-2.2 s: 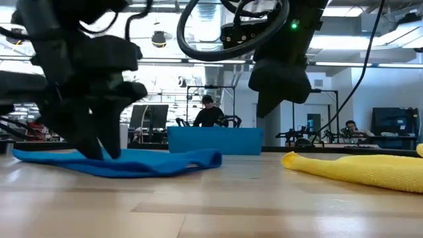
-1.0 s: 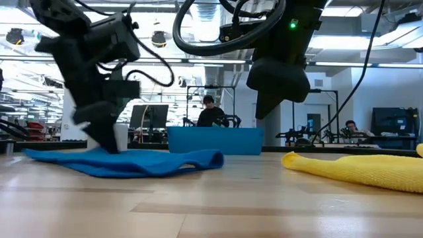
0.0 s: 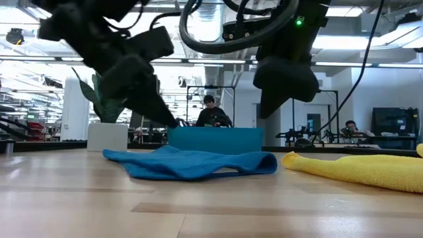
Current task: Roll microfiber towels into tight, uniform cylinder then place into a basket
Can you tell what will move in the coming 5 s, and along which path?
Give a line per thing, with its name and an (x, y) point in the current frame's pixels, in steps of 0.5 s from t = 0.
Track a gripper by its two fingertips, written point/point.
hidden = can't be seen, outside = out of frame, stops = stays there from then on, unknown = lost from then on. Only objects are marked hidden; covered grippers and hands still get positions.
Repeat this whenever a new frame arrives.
blue microfiber towel: (191, 163) (190, 163) (147, 161) (142, 160) stops
robot's left gripper: (177, 122)/(177, 123) (168, 159)/(167, 163) (140, 151)/(133, 158) (135, 115)/(127, 122) (78, 95)/(61, 101) (80, 121)/(63, 128) (85, 128)/(55, 136) (94, 131)/(66, 141) (93, 157)/(68, 170) (97, 160)/(82, 170) (97, 164)/(95, 166)
robot's right gripper: (263, 118)/(263, 112) (264, 118)/(264, 113) (262, 119)/(263, 113) (264, 117)/(264, 111) (263, 115)/(259, 108) (214, 141)/(210, 133) (193, 135)/(188, 128) (181, 134)/(177, 126) (178, 168)/(172, 152) (182, 174)/(176, 160) (189, 170)/(188, 168)

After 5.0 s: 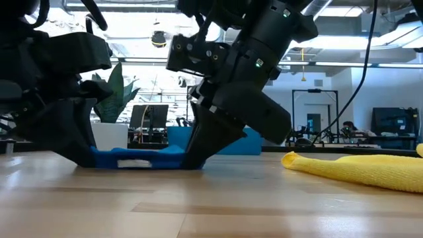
blue microfiber towel: (139, 159) (135, 145) (125, 114) (122, 119) (124, 136) (125, 141) (121, 154) (120, 157) stops
robot's left gripper: (97, 164)/(95, 166) (96, 136)/(96, 136) (69, 88)/(69, 88) (76, 88)/(76, 88) (100, 119)/(100, 119) (103, 122)/(103, 122) (105, 120)/(103, 123) (99, 122)/(94, 127) (80, 100)/(65, 103) (62, 89)/(41, 90) (61, 91)/(39, 91)
robot's right gripper: (189, 170)/(188, 168) (198, 146)/(198, 146) (185, 79)/(185, 79) (178, 87)/(178, 87) (183, 120)/(183, 120) (181, 120)/(182, 120) (174, 117)/(181, 116) (185, 126)/(194, 121) (215, 119)/(214, 107) (263, 105)/(260, 95) (282, 101)/(280, 94)

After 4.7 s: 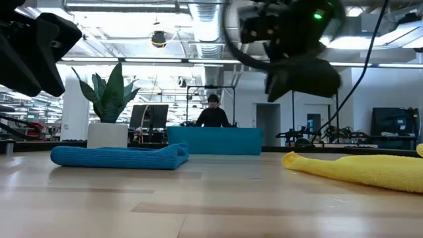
blue microfiber towel: (120, 157) (120, 157) (120, 157) (120, 157) (120, 157) (121, 158) (128, 158) (138, 158) (141, 158) (132, 159) (126, 158)
robot's left gripper: (58, 91)/(36, 91) (68, 91)/(45, 91) (78, 132)/(42, 147) (81, 135)/(57, 149) (86, 148)/(67, 163) (84, 158)/(69, 171) (92, 162)/(81, 172) (103, 163)/(96, 170) (97, 166)/(93, 168) (57, 171)/(55, 171) (51, 166)/(49, 166)
robot's right gripper: (271, 101)/(269, 93) (262, 88)/(262, 84) (199, 95)/(197, 91) (156, 126)/(157, 117) (157, 143)/(157, 133) (164, 152)/(165, 145) (171, 160)/(171, 153) (181, 166)/(183, 162) (195, 173)/(196, 173) (202, 162)/(202, 163) (206, 156)/(206, 158)

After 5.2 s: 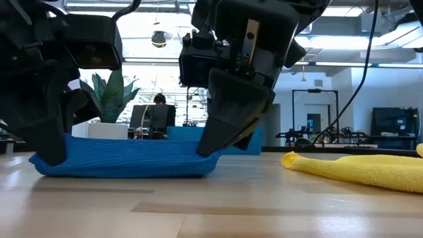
blue microfiber towel: (126, 158) (129, 155) (132, 153) (133, 153) (131, 152) (131, 153) (134, 155) (136, 156) stops
robot's left gripper: (49, 168)/(47, 168) (68, 147)/(67, 146) (79, 152)/(78, 152) (82, 153)/(78, 152) (87, 114)/(80, 111) (107, 133)/(99, 134) (106, 141)/(102, 143) (94, 158)/(92, 161) (92, 162)/(91, 164) (96, 160)/(94, 163) (96, 160)/(95, 163)
robot's right gripper: (205, 156)/(205, 157) (197, 140)/(197, 142) (193, 156)/(193, 157) (189, 157)/(189, 158) (187, 155)/(187, 156) (186, 155)/(187, 156) (187, 155)/(188, 157) (185, 154)/(187, 157) (179, 150)/(186, 158) (201, 122)/(205, 132) (211, 67)/(200, 71)

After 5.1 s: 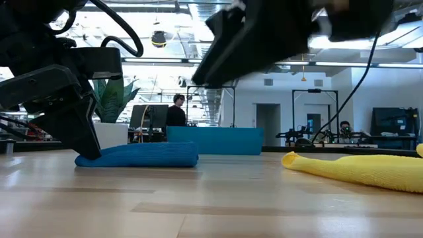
robot's right gripper: (206, 87)/(193, 85) (180, 157)/(174, 146) (177, 157)/(177, 150) (181, 164)/(182, 160) (197, 151)/(195, 147) (188, 120)/(183, 118) (178, 156)/(176, 150) (179, 168)/(179, 162) (197, 135)/(195, 132) (175, 130)/(171, 125) (177, 149)/(176, 144)

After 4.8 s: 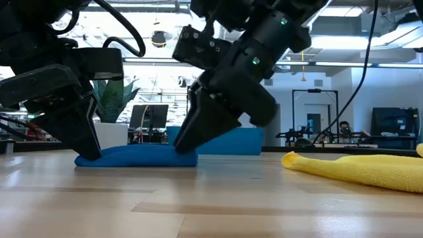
blue microfiber towel: (137, 156) (138, 155) (139, 155) (137, 156) (136, 157) (135, 156) (133, 154) (139, 156) (143, 156) (142, 155) (125, 155)
robot's left gripper: (94, 162)/(92, 165) (94, 162)/(92, 165) (93, 162)/(91, 165) (92, 163)/(90, 166) (93, 162)/(90, 166) (96, 154)/(81, 163) (111, 115)/(90, 124) (115, 154)/(100, 170) (111, 156)/(101, 171) (99, 173)/(98, 174) (54, 162)/(52, 161)
robot's right gripper: (177, 150)/(175, 144) (177, 146)/(176, 141) (172, 141)/(170, 135) (173, 165)/(172, 159) (174, 167)/(175, 162) (176, 167)/(176, 165) (176, 167)/(177, 166) (177, 168)/(177, 166) (181, 173)/(181, 172) (184, 175)/(183, 174) (191, 155)/(191, 159)

